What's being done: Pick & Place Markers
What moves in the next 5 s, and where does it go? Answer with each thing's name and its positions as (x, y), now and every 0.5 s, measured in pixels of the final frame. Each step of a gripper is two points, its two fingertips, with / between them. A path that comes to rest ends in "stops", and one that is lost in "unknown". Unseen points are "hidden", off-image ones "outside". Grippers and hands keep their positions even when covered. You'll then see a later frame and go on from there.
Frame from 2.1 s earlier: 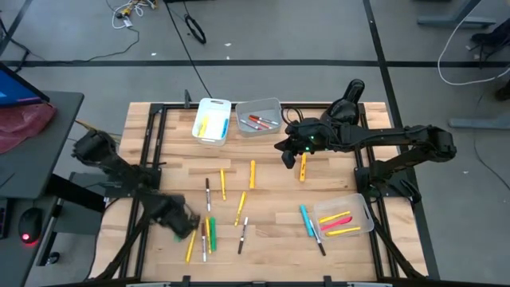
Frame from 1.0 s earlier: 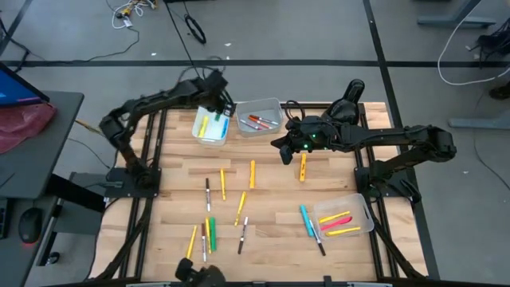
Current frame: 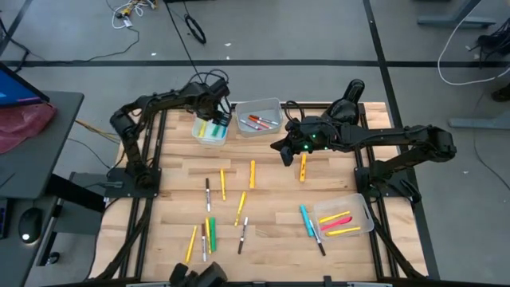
black-capped gray marker: (243, 235) (243, 235) (243, 235) (243, 235) (243, 235) (243, 235) (243, 235) (248, 234) (260, 233) hidden (264, 112)
robot's left gripper: (211, 120)/(217, 122) (198, 129)/(204, 134) (199, 169)/(203, 171) (192, 178)/(196, 181) (193, 178)/(196, 182) (190, 191)/(192, 196) (187, 199)/(189, 203) (186, 201)/(188, 206) (187, 199)/(189, 204) (196, 190)/(199, 194) (201, 181)/(205, 183)
robot's right gripper: (271, 146)/(271, 146) (274, 152)/(275, 152) (290, 166)/(293, 162) (294, 192)/(300, 188) (274, 227)/(278, 223) (241, 247)/(240, 237) (245, 241)/(238, 231) (249, 239)/(245, 234) (256, 236)/(256, 235) (251, 170)/(251, 169) (261, 111)/(261, 111)

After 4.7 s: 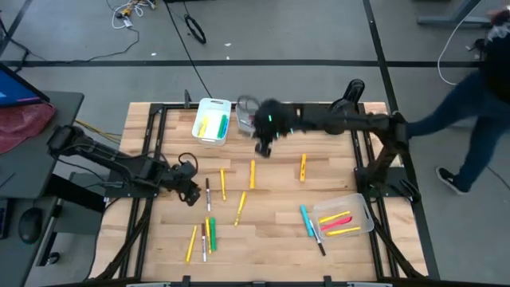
yellow pen: (191, 244) (191, 244) (191, 244) (191, 244) (191, 244) (191, 244) (191, 244) (190, 244) (188, 241) (188, 211) (202, 166)
robot's left gripper: (198, 186)/(201, 190) (205, 175)/(209, 177) (210, 163)/(214, 163) (208, 164)/(212, 163) (203, 186)/(208, 185) (189, 226)/(194, 225) (188, 248)/(196, 248) (185, 247)/(194, 247) (185, 242)/(187, 242) (183, 216)/(184, 216) (204, 163)/(204, 164)
robot's right gripper: (253, 136)/(253, 136) (264, 113)/(264, 113) (260, 124)/(261, 122) (256, 113)/(260, 108) (254, 106)/(257, 101) (253, 104)/(256, 99) (251, 102)/(253, 96) (251, 102)/(254, 97) (251, 102)/(254, 97) (251, 106)/(253, 101) (243, 146)/(243, 142)

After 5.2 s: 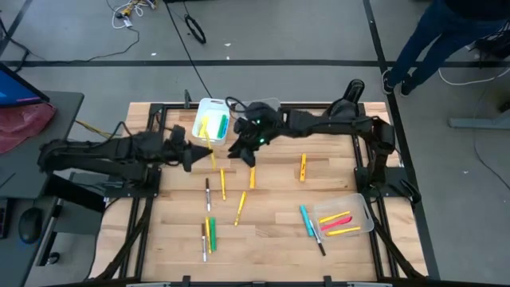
yellow pen: (210, 149) (216, 153) (221, 157) (287, 187) (345, 209) (339, 205) (340, 214) stops
robot's left gripper: (212, 150)/(212, 150) (213, 144)/(213, 145) (213, 144)/(212, 146) (213, 142)/(212, 150) (215, 144)/(214, 151) (215, 144)/(214, 151) (215, 143)/(214, 151) (215, 148)/(213, 156) (215, 152)/(212, 159) stops
robot's right gripper: (228, 156)/(229, 150) (209, 150)/(212, 144) (212, 157)/(212, 156) (321, 195)/(322, 194) (355, 211)/(355, 210) (347, 207)/(347, 205) (348, 215)/(351, 203) (286, 222)/(293, 214) (294, 211)/(302, 204) (298, 213)/(305, 206) (302, 217)/(307, 212)

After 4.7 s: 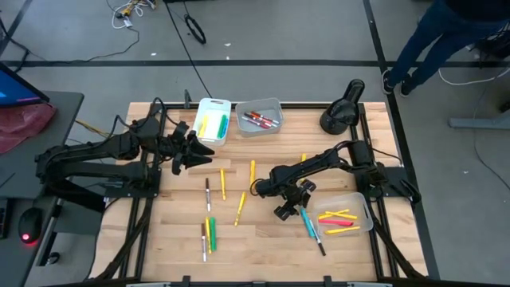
teal highlighter: (307, 221) (308, 222) (280, 194) (239, 147) (234, 129) (235, 123) (227, 120) (219, 119) (216, 121) (218, 126) (218, 127)
robot's left gripper: (215, 153)/(212, 160) (214, 154)/(212, 161) (215, 154)/(212, 161) (219, 146)/(216, 155) (236, 134)/(233, 146) (233, 125)/(233, 130) (234, 130)/(234, 132) (208, 122)/(210, 123) (204, 125)/(208, 126) (209, 124)/(215, 126) (215, 118)/(223, 121)
robot's right gripper: (300, 215)/(306, 208) (301, 217)/(304, 215) (277, 212)/(279, 210) (240, 141)/(241, 139) (238, 121)/(239, 119) (240, 116)/(241, 114) (243, 119)/(244, 115) (263, 127)/(266, 123) (263, 144)/(266, 139) (268, 154)/(271, 150) (293, 195)/(295, 190)

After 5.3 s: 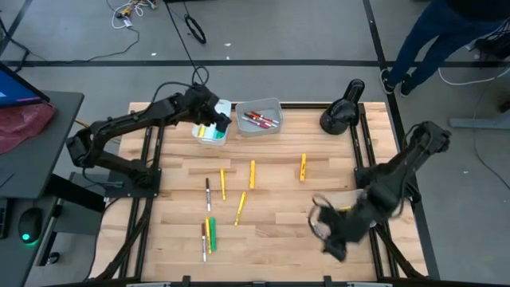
yellow pen: (345, 211) (345, 211) (345, 211) (345, 216) (346, 221) (346, 224) hidden (347, 226) stops
black-capped gray marker: (320, 234) (320, 234) (320, 234) (317, 234) (314, 234) (311, 235) (306, 227) (282, 173) (266, 121) (260, 123) (257, 129)
yellow pen: (337, 210) (337, 210) (337, 210) (337, 214) (337, 218) stops
robot's left gripper: (224, 117)/(231, 121) (228, 124)/(235, 129) (232, 130)/(238, 135) (233, 134)/(239, 140) (233, 133)/(239, 139) (233, 134)/(239, 139) (233, 136)/(239, 141) (219, 132)/(224, 139) (208, 132)/(214, 139) (206, 128)/(214, 134) (205, 126)/(213, 131)
robot's right gripper: (322, 252)/(324, 246) (347, 281)/(348, 268) (333, 259)/(337, 251) (328, 245)/(331, 238) (321, 243)/(323, 240) (324, 248)/(324, 248) (322, 245)/(323, 244) (292, 177)/(292, 176) (274, 127)/(275, 127) (271, 127)/(272, 126) (261, 125)/(266, 119)

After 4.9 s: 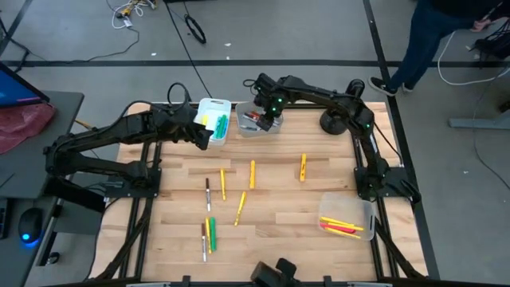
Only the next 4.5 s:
green marker: (213, 234) (213, 234) (213, 234) (213, 234) (213, 234) (213, 234) (217, 234) (216, 234) (218, 198) (212, 135)
robot's left gripper: (205, 127)/(213, 132) (203, 131)/(211, 135) (193, 170)/(200, 173) (190, 218)/(200, 218) (205, 225)/(217, 224) (211, 222)/(220, 221) (214, 223)/(223, 222) (216, 219)/(220, 219) (221, 200)/(224, 200) (212, 114)/(214, 114)
robot's right gripper: (263, 126)/(267, 120) (262, 131)/(266, 123) (286, 154)/(290, 150) (288, 160)/(292, 156) (290, 163)/(293, 158) (295, 167)/(297, 162) (294, 168)/(297, 163) (295, 168)/(297, 163) (295, 168)/(297, 163) (292, 172)/(294, 167)

